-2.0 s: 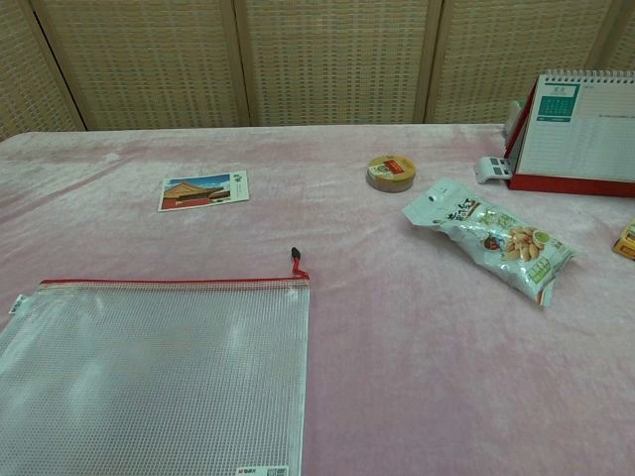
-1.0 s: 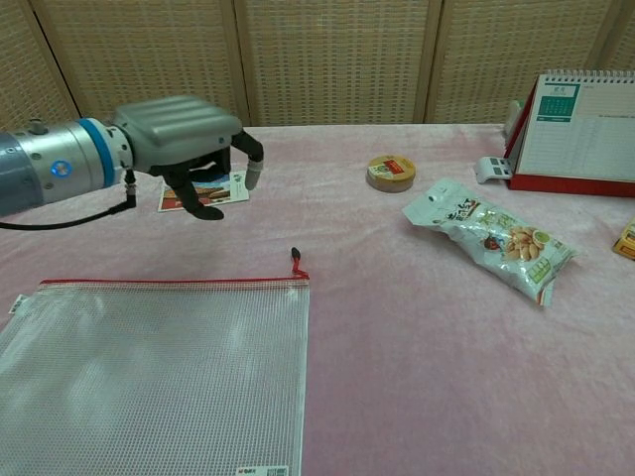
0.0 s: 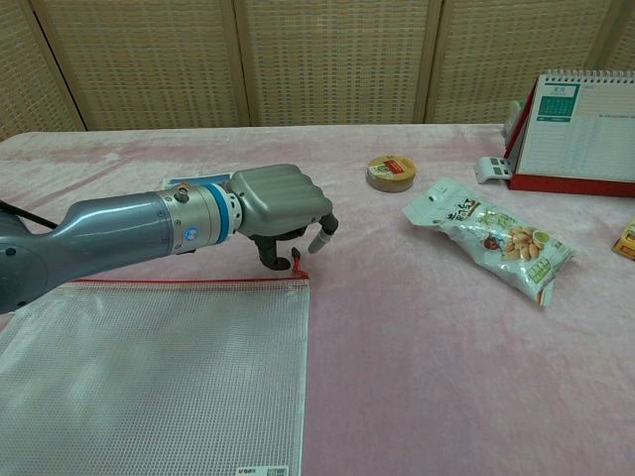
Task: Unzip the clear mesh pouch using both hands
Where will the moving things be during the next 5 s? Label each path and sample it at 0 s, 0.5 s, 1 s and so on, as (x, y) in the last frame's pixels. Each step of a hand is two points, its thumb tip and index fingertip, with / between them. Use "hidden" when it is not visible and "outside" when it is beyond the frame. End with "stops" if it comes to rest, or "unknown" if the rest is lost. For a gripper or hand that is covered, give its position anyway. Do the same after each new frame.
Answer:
clear mesh pouch with red zipper: (147, 379) (147, 379) (147, 379) (147, 379) (147, 379) (158, 365) (177, 336) (193, 325) (219, 320) (230, 316) (238, 312)
left robot hand: (289, 266)/(311, 251) (302, 271)/(313, 266) (305, 271)/(316, 266) (304, 264)/(312, 260) (305, 259)/(313, 255) (297, 200)/(303, 196) (296, 146)/(302, 142) (310, 133)/(316, 129) (332, 127)/(339, 123) (342, 124)/(349, 120) (349, 120)/(356, 116)
right robot hand: outside outside outside outside outside outside (605, 250)/(537, 160) (475, 247)/(430, 192) (399, 226)/(377, 194) (356, 202)/(354, 184) (333, 191)/(344, 176)

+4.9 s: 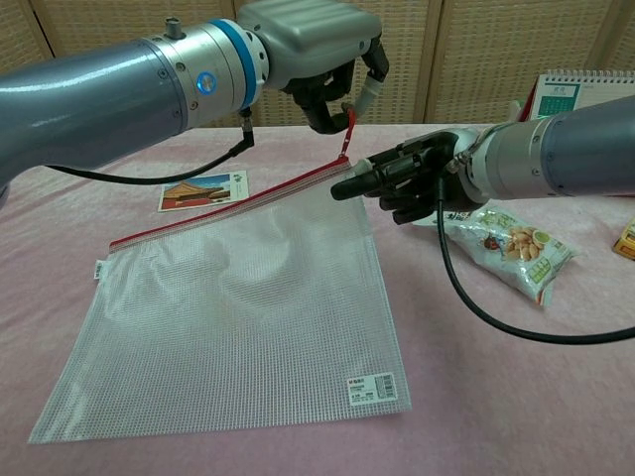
clear mesh pouch with red zipper: (237, 312) (242, 310) (252, 301) (277, 284) (303, 254) (340, 195) (349, 170) (349, 165) (353, 162) (361, 236) (361, 256)
left robot hand: (348, 120)/(355, 116) (348, 122)/(355, 117) (337, 126)/(344, 121) (303, 126)/(310, 120) (274, 128)/(281, 119) (222, 113)/(228, 105) (174, 103)/(180, 94) (145, 105)/(150, 95) (134, 107)/(139, 98) (115, 112)/(145, 25) outside
right robot hand: (332, 192)/(344, 177) (335, 185)/(345, 172) (342, 178)/(350, 167) (351, 149)/(361, 139) (360, 106)/(371, 99) (413, 49)/(425, 44) (450, 32)/(462, 28) (457, 33)/(469, 29) (462, 36)/(474, 31) (483, 93)/(486, 56) outside

